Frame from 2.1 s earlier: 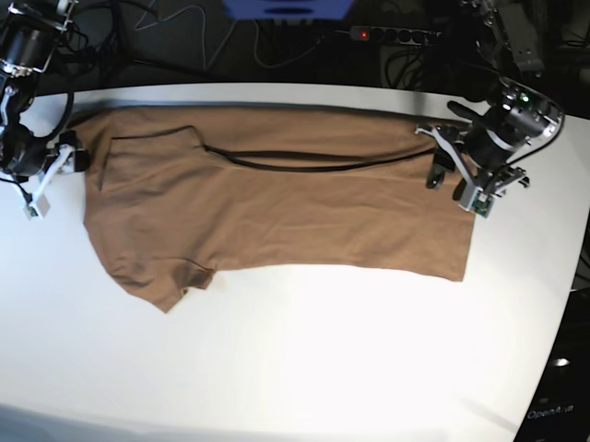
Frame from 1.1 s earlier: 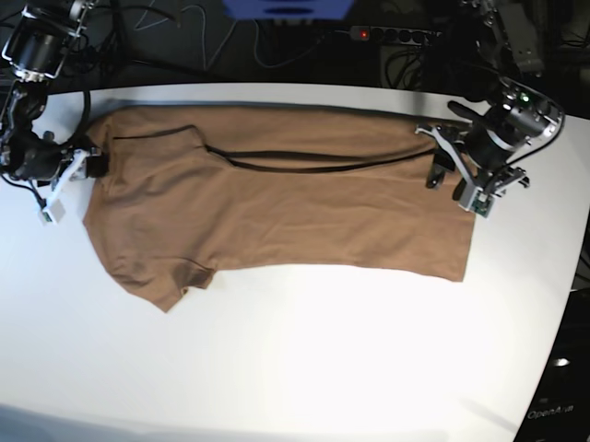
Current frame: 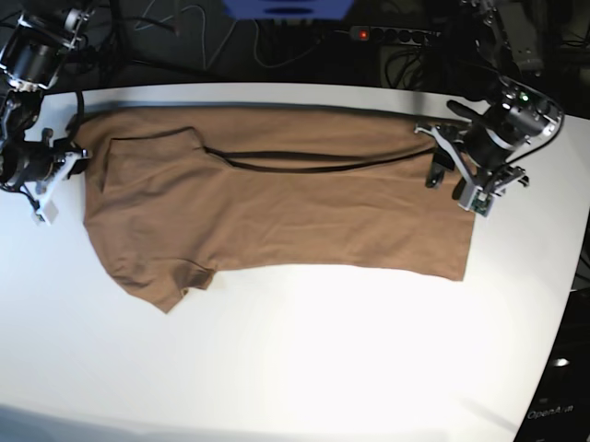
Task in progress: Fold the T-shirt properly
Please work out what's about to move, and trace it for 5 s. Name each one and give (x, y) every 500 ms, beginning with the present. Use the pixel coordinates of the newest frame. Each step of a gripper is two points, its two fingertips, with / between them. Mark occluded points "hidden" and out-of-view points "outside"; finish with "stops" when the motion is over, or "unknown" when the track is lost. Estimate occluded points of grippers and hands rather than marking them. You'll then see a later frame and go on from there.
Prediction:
robot's left gripper: (452, 191)/(430, 180) (452, 193)/(430, 182) (452, 193)/(430, 182) (455, 202)/(432, 191) (486, 258)/(464, 248) (492, 261)/(472, 254) (478, 268)/(458, 265) (459, 270)/(439, 267) (444, 272)/(442, 271) stops
robot's right gripper: (86, 165)/(84, 165) (87, 166)/(86, 166) (94, 166)/(66, 167) (67, 184)/(34, 189) (97, 253)/(62, 268) (111, 253)/(77, 267) (110, 252)/(75, 266) (113, 250)/(78, 266) (121, 261)/(88, 279) (140, 289)/(107, 302) (154, 291)/(122, 302)

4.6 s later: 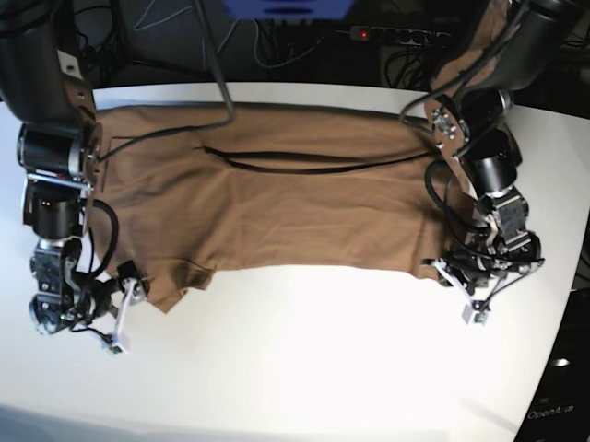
brown T-shirt: (269, 194) (269, 194) (269, 194) (270, 192) (271, 189) (271, 177) (274, 166) (272, 157) (269, 147) (267, 139) (267, 136)
robot's left gripper: (443, 272)/(441, 272) (443, 271)/(440, 270) (442, 269)/(440, 269) (446, 256)/(444, 256) (458, 252)/(456, 252) (471, 244)/(469, 244) (477, 230)/(474, 229) (483, 213)/(480, 212) (482, 194)/(480, 193) (487, 180)/(484, 179) (495, 169)/(473, 164)
robot's right gripper: (145, 287)/(112, 299) (158, 280)/(126, 291) (146, 282)/(141, 283) (142, 269)/(140, 270) (133, 268)/(132, 269) (116, 239)/(114, 240) (110, 207)/(108, 208) (114, 180)/(113, 181) (106, 157)/(105, 158) (108, 137)/(107, 138) (108, 132)/(106, 134)

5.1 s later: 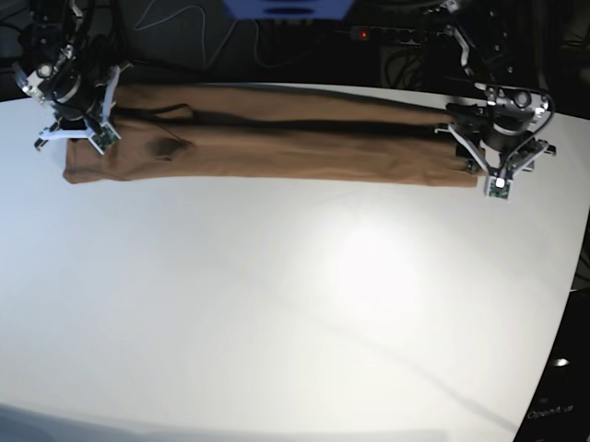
brown T-shirt: (266, 135) (266, 135) (263, 139) (260, 143) stops
robot's left gripper: (498, 169)/(472, 164) (498, 169)/(473, 163) (504, 168)/(479, 163) (543, 156)/(518, 155) (506, 144)/(482, 140) (498, 161)/(473, 156) (522, 161)/(497, 155) (476, 159)/(456, 157) (464, 154)/(446, 154) (473, 153)/(455, 152) (469, 157)/(452, 158)
robot's right gripper: (111, 131)/(103, 137) (118, 122)/(82, 149) (96, 143)/(95, 144) (93, 150)/(92, 151) (94, 150)/(92, 151) (101, 151)/(100, 151) stops

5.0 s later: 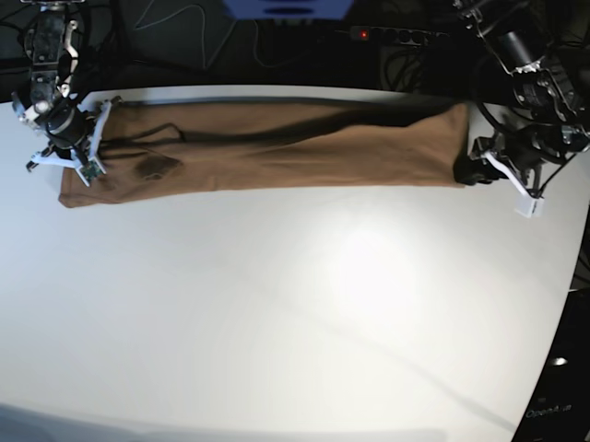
brown T-shirt: (262, 147) (262, 147) (263, 146) (264, 147) (266, 147) (266, 147) (266, 147) (266, 149) (264, 157) (260, 168) (258, 179)
robot's left gripper: (469, 157)/(452, 158) (427, 171)/(410, 171) (434, 177)/(418, 176) (479, 185)/(460, 184) (473, 181)/(471, 181) (493, 141)/(491, 141) (476, 152)/(474, 151) (459, 144)/(457, 143) (435, 173)/(434, 172) (439, 180)/(438, 180) (442, 193)/(440, 193)
robot's right gripper: (102, 153)/(101, 153) (103, 153)/(101, 154) (104, 153)/(103, 154) (106, 154)/(104, 155) (107, 154)/(105, 155) (107, 154)/(106, 155) (107, 154)/(106, 155) (107, 154)/(106, 155) (108, 154)/(107, 155) (106, 174)/(104, 175) (99, 192)/(97, 193)

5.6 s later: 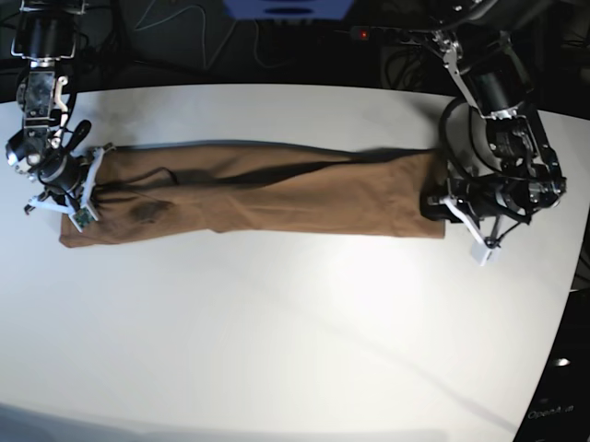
robot's left gripper: (426, 208)/(424, 208) (462, 206)/(446, 206) (468, 188)/(452, 187) (466, 196)/(439, 192) (479, 187)/(443, 181) (466, 196)/(432, 193) (457, 195)/(421, 190) (449, 200)/(410, 192) (445, 194)/(406, 187) (433, 181)/(409, 177) (382, 176)/(380, 176)

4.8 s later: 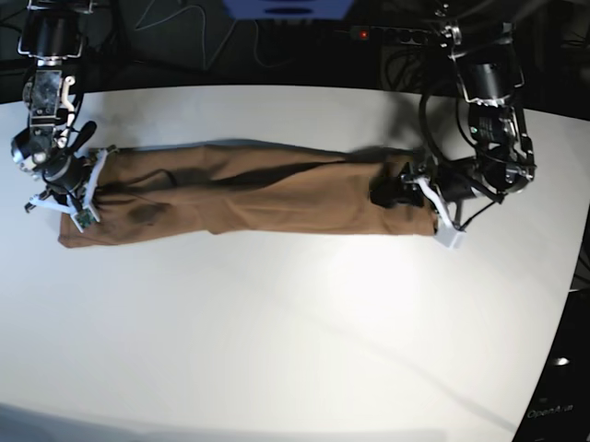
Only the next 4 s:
brown T-shirt: (251, 192) (245, 190) (239, 189) (219, 197) (201, 202) (191, 200) stops
robot's left gripper: (388, 180)/(375, 178) (382, 178)/(380, 177) (381, 183)/(378, 182) (319, 228)/(316, 228) (272, 226)/(269, 225) (266, 224)/(262, 223) (256, 240)/(234, 236) (219, 246)/(197, 238) (261, 233)/(259, 232)

